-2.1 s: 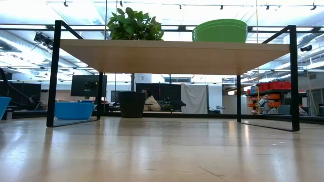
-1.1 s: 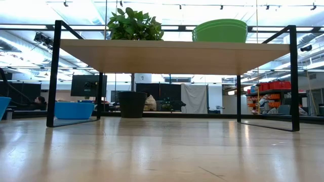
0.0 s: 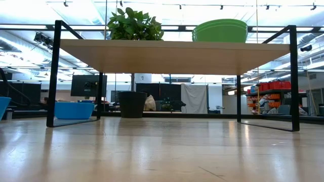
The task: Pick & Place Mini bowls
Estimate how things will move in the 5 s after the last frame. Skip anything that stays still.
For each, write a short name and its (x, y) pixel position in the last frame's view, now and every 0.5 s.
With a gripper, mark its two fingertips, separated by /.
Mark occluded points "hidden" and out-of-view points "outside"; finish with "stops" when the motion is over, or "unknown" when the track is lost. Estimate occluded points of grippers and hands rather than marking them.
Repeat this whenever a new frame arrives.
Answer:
robot's left gripper: outside outside outside outside outside outside outside outside outside (116, 14)/(116, 14) (118, 20)/(118, 20)

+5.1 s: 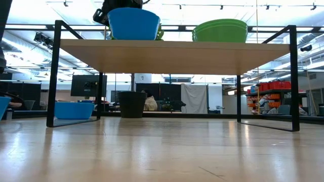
blue mini bowl: (134, 25) (132, 28) (134, 28) (135, 27) (138, 26) (141, 18) (136, 10) (127, 17) (125, 27) (125, 29) (126, 30)
robot's left gripper: (118, 22)/(118, 22) (117, 26)/(117, 26) (116, 26)/(116, 26) (120, 25)/(120, 25) (123, 26)/(123, 26) (125, 15)/(125, 15) (125, 8)/(125, 8) (111, 20)/(111, 20) (112, 30)/(112, 30) stops

